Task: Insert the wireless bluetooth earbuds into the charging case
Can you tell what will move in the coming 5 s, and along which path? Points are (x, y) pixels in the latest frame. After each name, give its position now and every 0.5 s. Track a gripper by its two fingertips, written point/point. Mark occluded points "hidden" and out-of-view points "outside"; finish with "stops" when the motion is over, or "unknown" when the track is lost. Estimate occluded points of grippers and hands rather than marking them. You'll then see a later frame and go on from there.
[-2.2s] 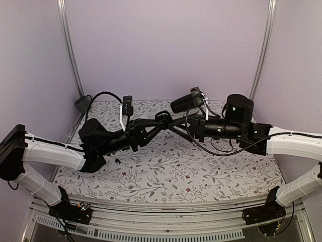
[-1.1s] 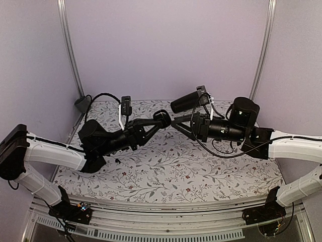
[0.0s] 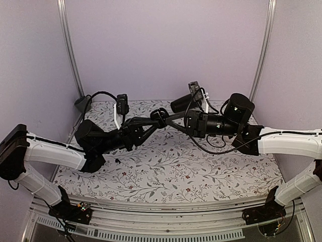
black charging case: (159, 118) (159, 118) (159, 118) (159, 118) (159, 118) (165, 130) (168, 145) (169, 164) (177, 175) (186, 183) (184, 184)
robot's left gripper: (160, 122)/(159, 124) (159, 124)/(158, 126) (157, 122)/(157, 124) (158, 121)/(157, 124) (158, 122)/(158, 124) (148, 120)/(147, 127) (144, 108)/(146, 114) (156, 138)/(155, 144) (158, 151)/(158, 155) (144, 146)/(146, 149) (143, 145)/(145, 148)
robot's right gripper: (166, 121)/(166, 120) (169, 118)/(169, 117) (169, 119)/(171, 117) (167, 116)/(168, 115) (166, 116)/(166, 115) (167, 120)/(168, 119) (172, 134)/(173, 132) (166, 156)/(166, 154) (166, 156)/(167, 155) (187, 187)/(194, 179) (180, 185)/(189, 179)

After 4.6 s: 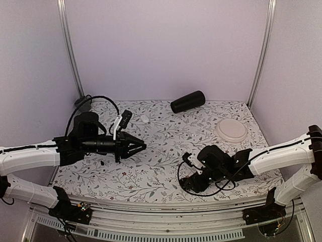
black charging case: (186, 184) (184, 184) (181, 185) (181, 184) (182, 160) (176, 162) (176, 163) (175, 164) (174, 165) (173, 165) (164, 155)
robot's left gripper: (144, 143)/(146, 147) (143, 144)/(145, 147) (143, 144)/(145, 147) (144, 143)/(147, 147) (147, 147)/(149, 157) (159, 150)/(159, 164) (167, 150)/(166, 167) (172, 157)/(170, 172) (175, 162)/(173, 174) (174, 164)/(173, 170) (156, 151)/(157, 155)
robot's right gripper: (185, 185)/(194, 177) (179, 187)/(189, 180) (176, 186)/(185, 179) (178, 186)/(185, 181) (180, 164)/(185, 161) (180, 167)/(177, 165) (179, 169)/(175, 168) (180, 169)/(176, 168) (179, 170)/(175, 169) (177, 167)/(173, 166) (171, 154)/(174, 144)

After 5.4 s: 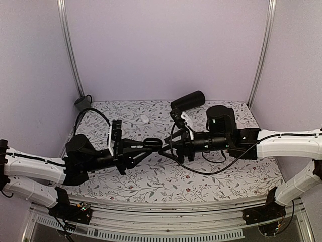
black charging case: (152, 144) (153, 147) (152, 149) (152, 149) (152, 147) (148, 146) (126, 154) (105, 162) (97, 165) (116, 160) (137, 152)
robot's left gripper: (151, 146)/(151, 150) (150, 148)/(151, 152) (150, 151)/(151, 155) (150, 151)/(150, 155) (150, 154)/(150, 158) (146, 147)/(147, 151) (108, 127)/(110, 128) (90, 153)/(93, 152) (92, 168)/(95, 166) (116, 164)/(119, 163) (141, 161)/(144, 160)
robot's right gripper: (159, 152)/(165, 141) (156, 151)/(161, 140) (153, 145)/(159, 133) (153, 149)/(159, 137) (156, 134)/(163, 125) (157, 132)/(165, 125) (135, 145)/(144, 141) (130, 155)/(139, 150) (140, 158)/(148, 153) (147, 162)/(156, 156) (162, 152)/(171, 148)

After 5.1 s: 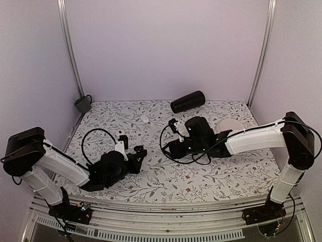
black charging case: (140, 151) (110, 145) (117, 152) (135, 152) (151, 149) (150, 150) (148, 151) (146, 148) (143, 136) (131, 129) (125, 126)
black earbud: hidden (131, 155) (131, 155) hidden hidden hidden hidden (154, 160) (158, 161) hidden hidden
black earbud: hidden (123, 153) (124, 153) hidden hidden hidden hidden hidden (154, 162) stops
robot's left gripper: (140, 155)/(143, 155) (110, 148)/(114, 148) (117, 155)/(120, 155) (134, 156)/(137, 157) (150, 152)/(153, 153) (127, 149)/(130, 149) (131, 148)/(134, 149) (151, 158)/(154, 159) (139, 137)/(141, 138) (127, 133)/(129, 135) (122, 130)/(124, 132)
robot's right gripper: (162, 150)/(171, 146) (152, 146)/(161, 143) (158, 154)/(166, 151) (162, 154)/(170, 151) (166, 155)/(174, 151) (165, 154)/(173, 150) (166, 156)/(174, 152) (170, 159)/(178, 155) (162, 153)/(170, 150) (155, 162)/(160, 159) (156, 162)/(160, 159)

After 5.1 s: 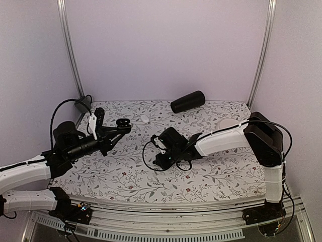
black charging case: (124, 126) (125, 126) (127, 127) (131, 128) (128, 126) (128, 126) (128, 125) (128, 125) (130, 126) (130, 124) (129, 123)
black earbud: hidden hidden (158, 161) (158, 161) (158, 161) hidden hidden hidden (176, 170) (175, 173) (171, 167)
robot's left gripper: (122, 130)/(124, 132) (122, 129)/(124, 131) (126, 132)/(128, 134) (128, 132)/(130, 134) (126, 130)/(128, 133) (125, 130)/(127, 132) (125, 129)/(127, 132) (126, 129)/(127, 132) (128, 130)/(129, 133) (128, 128)/(129, 130) (127, 127)/(128, 129)
robot's right gripper: (156, 162)/(161, 160) (156, 163)/(159, 161) (172, 168)/(174, 167) (160, 159)/(164, 157) (156, 157)/(161, 154) (157, 160)/(161, 158) (158, 160)/(162, 158) (167, 164)/(169, 163) (177, 170)/(182, 168) (175, 174)/(181, 173) (170, 166)/(176, 167)

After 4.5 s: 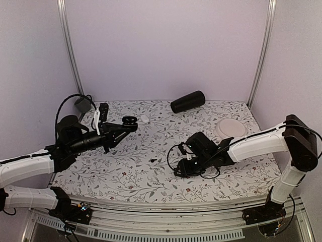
black charging case: (130, 124) (129, 123) (129, 123) (129, 123) (129, 123) (129, 123) (130, 122) (135, 126) (143, 133) (146, 140) (139, 134)
black earbud: (176, 173) (172, 167) (171, 165) hidden hidden hidden hidden hidden (177, 163) (178, 194) (177, 209)
robot's left gripper: (128, 128)/(129, 130) (127, 127)/(128, 129) (127, 127)/(128, 129) (127, 127)/(129, 130) (127, 127)/(129, 130) (127, 127)/(129, 130) (128, 126)/(129, 129) (129, 128)/(131, 130) (140, 137)/(142, 140) (147, 145)/(149, 148) (137, 137)/(139, 140)
robot's right gripper: (175, 173)/(182, 173) (171, 167)/(177, 168) (172, 165)/(179, 165) (172, 170)/(178, 169) (171, 168)/(176, 167) (171, 168)/(176, 167) (171, 168)/(176, 167) (172, 167)/(175, 166) (179, 164)/(181, 163) (182, 164)/(184, 164) (183, 192)/(188, 190)

